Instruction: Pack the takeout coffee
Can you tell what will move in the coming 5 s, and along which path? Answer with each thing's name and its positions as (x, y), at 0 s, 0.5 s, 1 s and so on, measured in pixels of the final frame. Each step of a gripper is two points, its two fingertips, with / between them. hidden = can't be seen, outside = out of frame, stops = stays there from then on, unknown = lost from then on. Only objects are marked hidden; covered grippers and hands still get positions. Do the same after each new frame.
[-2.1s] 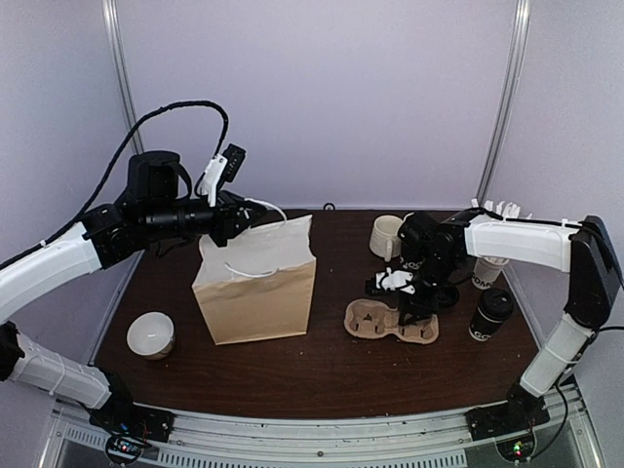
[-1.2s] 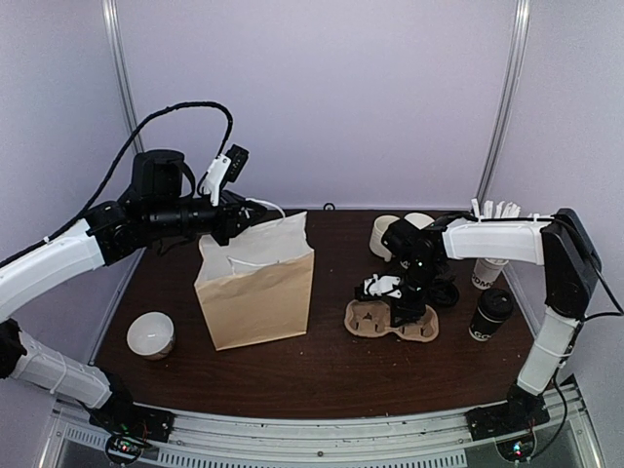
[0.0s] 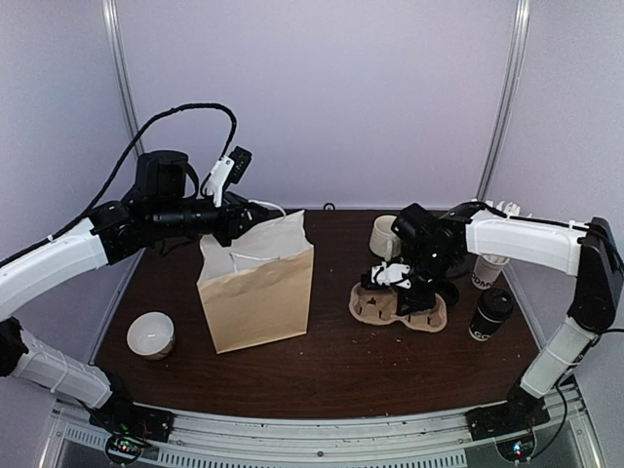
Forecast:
brown paper bag: (257, 284) (274, 280) (295, 281) (338, 293) (346, 297) (340, 298) (341, 303) (343, 304) (343, 298) (344, 296) (348, 292)
cardboard cup carrier: (397, 307) (405, 202) (384, 187) (364, 205) (352, 221) (343, 236) (337, 246) (339, 266) (343, 267) (348, 271) (354, 273)
robot's left gripper: (267, 214)/(267, 214) (287, 199)/(287, 200) (319, 194)/(319, 194) (337, 183)/(337, 183) (348, 214)/(348, 214) (348, 214)/(348, 214) (348, 215)/(348, 215) (348, 216)/(348, 216) (347, 210)/(347, 210) (344, 214)/(345, 215) (337, 217)/(341, 219)
robot's right gripper: (400, 313)/(400, 303) (410, 212)/(412, 199) (383, 206)/(380, 192) (376, 208)/(371, 192) (370, 238)/(366, 223) (353, 248)/(348, 234) (344, 256)/(339, 242) (347, 276)/(342, 263) (348, 267)/(343, 254) (357, 277)/(352, 265) (363, 277)/(358, 264)

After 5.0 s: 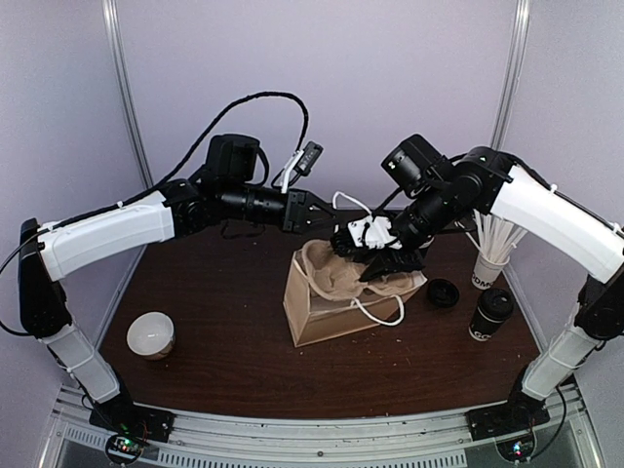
brown paper bag: (348, 292) (349, 292) (351, 288) (351, 287) (351, 286) (352, 285) (354, 284) (353, 282) (347, 282) (354, 306) (360, 311)
cardboard cup carrier: (354, 273) (355, 275) (353, 272) (352, 269) (352, 269) (352, 270) (353, 274) (352, 276) (344, 279) (348, 291) (355, 305)
robot's left gripper: (337, 218)/(342, 219) (327, 220)/(334, 222) (272, 213)/(289, 214) (270, 241)/(289, 242) (280, 241)/(299, 242) (273, 241)/(292, 244) (275, 242)/(293, 247) (245, 198)/(266, 203) (226, 208)/(247, 213) stops
robot's right gripper: (363, 277)/(358, 264) (364, 279)/(360, 266) (359, 274)/(355, 261) (358, 273)/(355, 260) (357, 274)/(354, 261) (359, 271)/(356, 258) (363, 273)/(360, 260) (358, 280)/(354, 268) (349, 283)/(345, 272) (359, 295)/(354, 286) (364, 311)/(360, 302)

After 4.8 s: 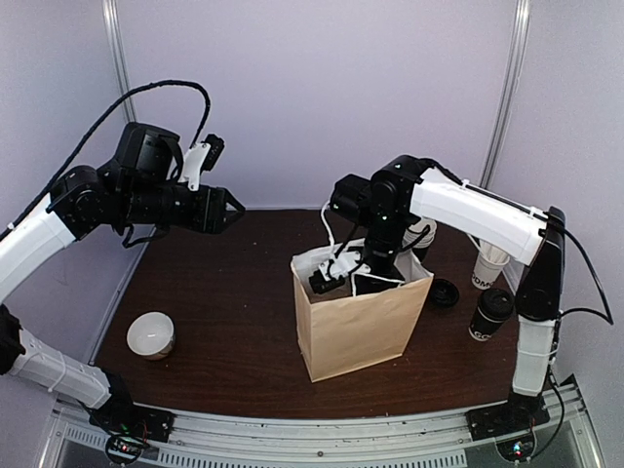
brown paper bag: (360, 311) (361, 310) (360, 309) (358, 308) (363, 313) (366, 315) (366, 315) (359, 305) (337, 269) (323, 252) (324, 282)
robot's left gripper: (222, 207)/(243, 212) (228, 211)/(249, 216) (230, 213)/(251, 217) (232, 218)/(252, 222) (238, 221)/(259, 226) (301, 219)/(317, 227) (345, 218)/(357, 225) (355, 212)/(355, 212) (343, 193)/(343, 193) (308, 140)/(308, 140) (298, 178)/(318, 192)
robot's right gripper: (365, 310)/(360, 300) (363, 315)/(358, 305) (361, 326)/(356, 316) (360, 336)/(355, 324) (363, 332)/(353, 304) (368, 312)/(357, 279) (391, 276)/(381, 239) (420, 314)/(398, 275) (368, 239)/(368, 239) (349, 204)/(349, 204) (344, 243)/(341, 212)

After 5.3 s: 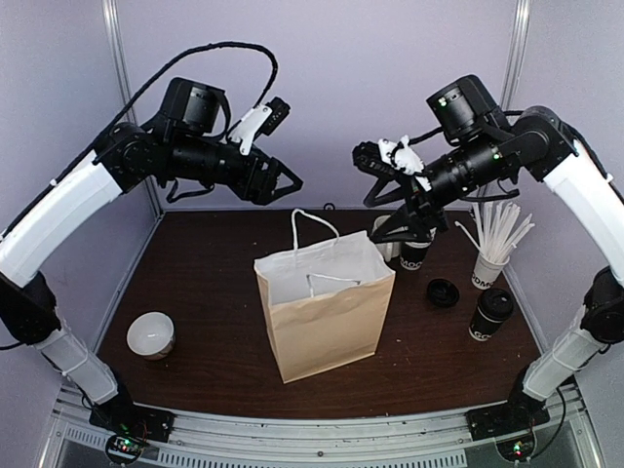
black lidded coffee cup: (490, 314) (490, 314) (490, 314) (490, 314) (490, 314) (490, 314) (490, 314) (491, 314) (491, 314) (474, 299) (456, 265)
robot's left gripper: (279, 171)/(300, 186) (237, 186)/(266, 217) (231, 201)/(261, 231) (230, 199)/(260, 229) (230, 199)/(259, 229) (230, 198)/(260, 229) (230, 199)/(260, 229) (230, 199)/(260, 229) (230, 199)/(260, 229) (243, 192)/(265, 223) (293, 204)/(305, 220)
robot's right gripper: (372, 237)/(368, 204) (457, 259)/(468, 237) (484, 294)/(497, 268) (489, 301)/(501, 276) (490, 306)/(502, 282) (491, 308)/(501, 285) (491, 309)/(502, 285) (492, 311)/(501, 290) (493, 311)/(501, 291) (486, 292)/(493, 269) (476, 280)/(480, 255)

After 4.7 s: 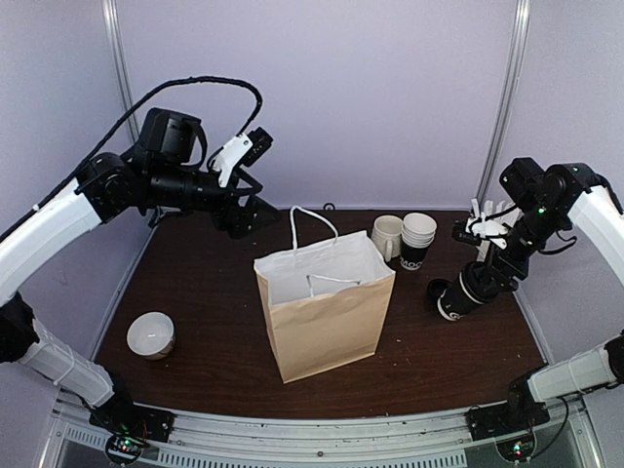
brown paper bag: (325, 305) (320, 291) (317, 280) (319, 279) (332, 300) (355, 335) (353, 333) (350, 329) (345, 326) (346, 320) (346, 315)
cardboard cup carrier: hidden hidden hidden (315, 302) (328, 318) (339, 334) (341, 330) (340, 326) (337, 323) (338, 318) (339, 313)
black lidded coffee cup: (467, 292) (449, 248) (425, 222) (401, 215) (371, 269) (372, 335) (381, 324) (380, 313) (375, 309) (373, 322) (371, 336)
robot's left gripper: (261, 190)/(281, 218) (307, 197)/(307, 198) (307, 187)/(308, 187) (314, 187)/(314, 187) (330, 198)/(330, 199) (318, 213)/(332, 235) (306, 222)/(323, 242) (317, 265)/(342, 295) (314, 268)/(339, 300) (314, 253)/(337, 283) (309, 239)/(332, 269)
robot's right gripper: (480, 292)/(486, 268) (472, 262)/(477, 237) (450, 221)/(454, 194) (431, 222)/(429, 190) (394, 279)/(385, 241) (394, 339)/(374, 301) (415, 333)/(397, 295) (399, 321)/(385, 282) (399, 320)/(386, 281) (403, 327)/(389, 287) (398, 344)/(382, 305)

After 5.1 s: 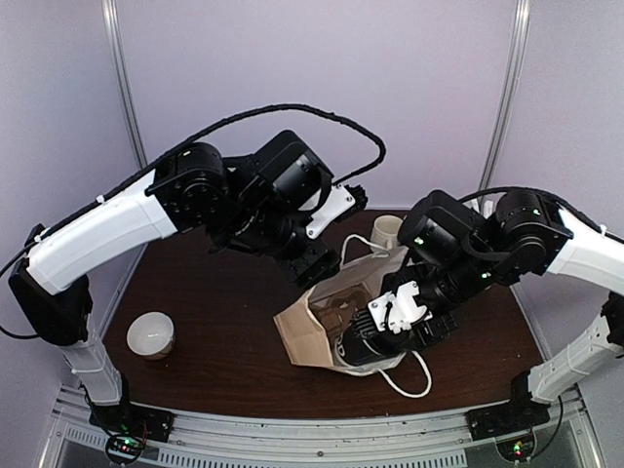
brown paper bag: (346, 314) (353, 338) (346, 332) (353, 339) (354, 340) (354, 340) (354, 340) (349, 334) (343, 317) (335, 303) (327, 291)
cardboard cup carrier: (339, 312) (338, 333) (338, 329) (346, 333) (346, 334) (346, 334) (346, 334) (341, 331) (335, 323) hidden hidden
black lidded coffee cup: (371, 338) (355, 343) (368, 320) (375, 331) (371, 327) (359, 332) (355, 333) (349, 330) (347, 316) hidden hidden
robot's left gripper: (313, 241)/(335, 272) (301, 212)/(323, 249) (270, 195)/(298, 226) (263, 183)/(294, 208) (270, 183)/(300, 206) (271, 182)/(301, 205) (275, 186)/(303, 208) (278, 189)/(306, 210) (277, 193)/(305, 215) (257, 199)/(285, 220) (235, 207)/(263, 227)
robot's right gripper: (397, 347)/(380, 308) (377, 351)/(361, 311) (394, 331)/(379, 291) (413, 342)/(396, 307) (406, 337)/(391, 304) (392, 337)/(379, 304) (389, 336)/(375, 304) (385, 331)/(372, 300) (377, 324)/(366, 293) (367, 314)/(355, 284) (357, 301)/(347, 275)

